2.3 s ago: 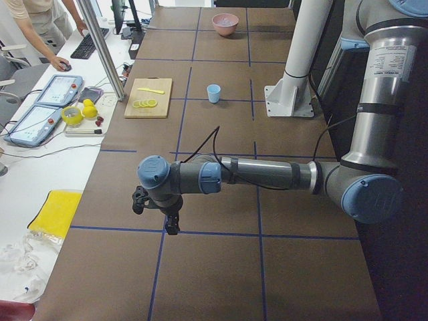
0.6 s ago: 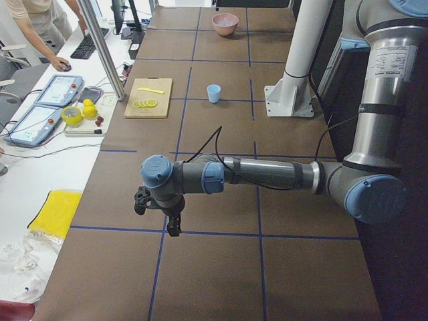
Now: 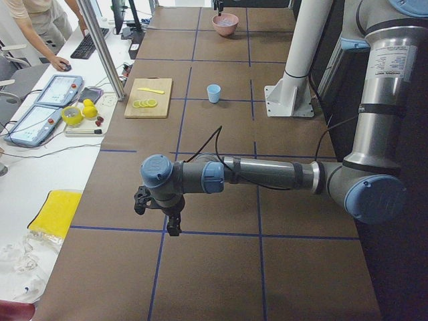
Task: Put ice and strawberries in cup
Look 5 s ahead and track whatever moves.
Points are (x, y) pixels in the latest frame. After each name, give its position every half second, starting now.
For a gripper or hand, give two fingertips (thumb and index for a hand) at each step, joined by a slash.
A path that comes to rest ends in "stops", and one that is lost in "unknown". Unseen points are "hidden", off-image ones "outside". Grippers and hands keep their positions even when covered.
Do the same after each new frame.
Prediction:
right gripper: (220, 16)/(220, 15) (221, 18)/(221, 17) (222, 20)/(222, 19) (222, 21)/(222, 20) stops
hand on the left: (68, 63)/(70, 66) (68, 63)/(70, 66) (68, 63)/(70, 66) (68, 63)/(70, 66) (68, 63)/(70, 66) (68, 63)/(70, 66) (68, 63)/(70, 66) (68, 63)/(70, 66) (70, 48)/(72, 52) (74, 25)/(75, 28) (76, 9)/(77, 13)
hand on the right: (84, 35)/(89, 34) (82, 39)/(88, 38) (80, 41)/(86, 41) (75, 39)/(81, 40) (70, 37)/(76, 39) (67, 38)/(73, 40) (66, 38)/(72, 40) (66, 38)/(72, 40) outside outside outside

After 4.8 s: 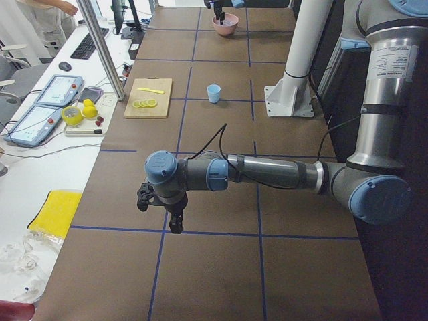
clear ice cube: (222, 24) (221, 23) (219, 22) (215, 20) (211, 17) (208, 19) (210, 40) (213, 61) (215, 82) (212, 85) hidden
right gripper: (221, 25)/(221, 23) (221, 24)/(221, 22) (219, 22)/(219, 21) (215, 20)/(215, 18) (211, 17)/(211, 16) (208, 19)/(208, 18) (210, 40)/(210, 39) (213, 61)/(213, 60) (215, 82)/(215, 80) (212, 85)/(212, 83) (211, 86)/(211, 83)

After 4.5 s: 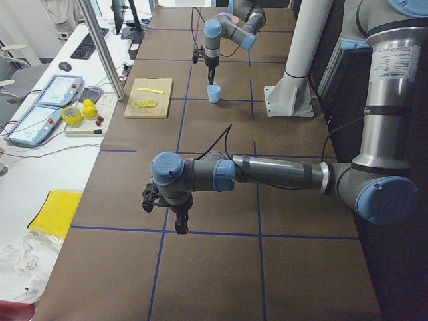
right gripper: (211, 85)/(211, 83) (211, 86)/(211, 83) (211, 86)/(211, 83) (207, 71)/(207, 68) (210, 48)/(210, 46) (214, 24)/(214, 22) (218, 14)/(219, 12) (223, 12)/(224, 10) (227, 12)/(227, 10) (229, 16)/(230, 15) (228, 18)/(232, 18)
hand on the left: outside outside outside outside outside (24, 8)/(23, 14) (24, 8)/(23, 15) (23, 9)/(23, 15) (26, 9)/(27, 15) (39, 8)/(42, 13) (42, 8)/(44, 14)

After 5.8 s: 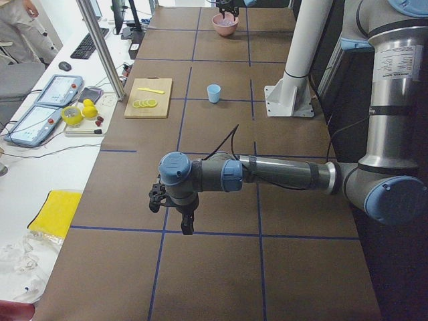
clear ice cube: (228, 23) (228, 23) (228, 23) (228, 23) (227, 21) (227, 18) (225, 19) (221, 27) (217, 35) (213, 45) (213, 68)
right gripper: (224, 19)/(234, 20) (224, 20)/(234, 21) (225, 21)/(233, 22) (225, 22)/(232, 23) (225, 20)/(231, 21) (225, 18)/(229, 18) (224, 19)/(226, 19) (220, 27)/(221, 26) (216, 35)/(217, 33) (213, 45)/(213, 43) (213, 68)/(213, 66)
hand on the left: (35, 11)/(37, 16) (34, 12)/(37, 18) (33, 13)/(36, 19) (31, 16)/(35, 23) (30, 30)/(33, 37) (29, 44)/(32, 50) (28, 52)/(30, 58) (24, 47)/(26, 52) (20, 42)/(22, 47) (19, 42)/(21, 46) (33, 64)/(35, 68)
hand on the right: outside outside outside (64, 7)/(67, 8) (57, 13)/(60, 15) (50, 18)/(53, 21) (43, 21)/(47, 25) (39, 20)/(41, 23) (34, 18)/(36, 22) (31, 22)/(34, 27) (38, 55)/(41, 58)

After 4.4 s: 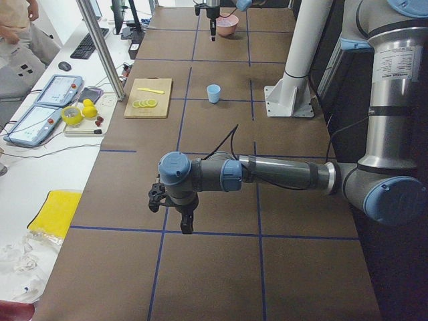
clear ice cube: (213, 41) (213, 64) (213, 81) (214, 84) (215, 88) hidden hidden hidden hidden hidden hidden
right gripper: (213, 41)/(213, 39) (213, 64)/(213, 62) (213, 81)/(213, 79) (214, 84)/(214, 82) (215, 88)/(215, 85) (215, 85)/(215, 82) (212, 72)/(212, 70) (205, 53)/(206, 51) (207, 31)/(208, 29) (212, 18)/(213, 16) (219, 16)/(220, 15)
hand on the left: (17, 37)/(19, 42) (30, 60)/(32, 64) (40, 75)/(42, 79) (39, 75)/(42, 79) (39, 75)/(42, 78) (41, 73)/(43, 76) (30, 50)/(31, 50) (11, 12)/(9, 8) outside outside outside
hand on the right: (30, 16)/(32, 21) (37, 49)/(40, 52) (41, 72)/(44, 75) stops

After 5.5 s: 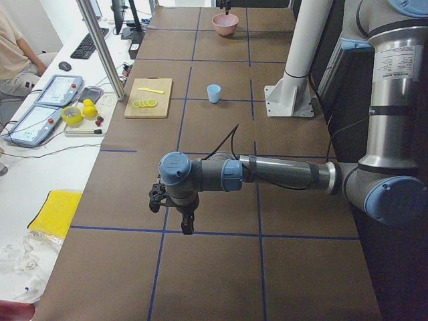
right gripper: (227, 15)/(227, 13) (227, 18)/(227, 17) (226, 20)/(227, 18) (226, 21)/(227, 19) (226, 21)/(227, 20) (226, 21)/(227, 20) (226, 21)/(226, 20) (223, 18)/(223, 17) (218, 13)/(218, 11) (213, 30)/(213, 28) (208, 45)/(209, 43)
hand on the left: outside outside outside (55, 51)/(59, 45) (61, 59)/(66, 58) (65, 64)/(71, 66) stops

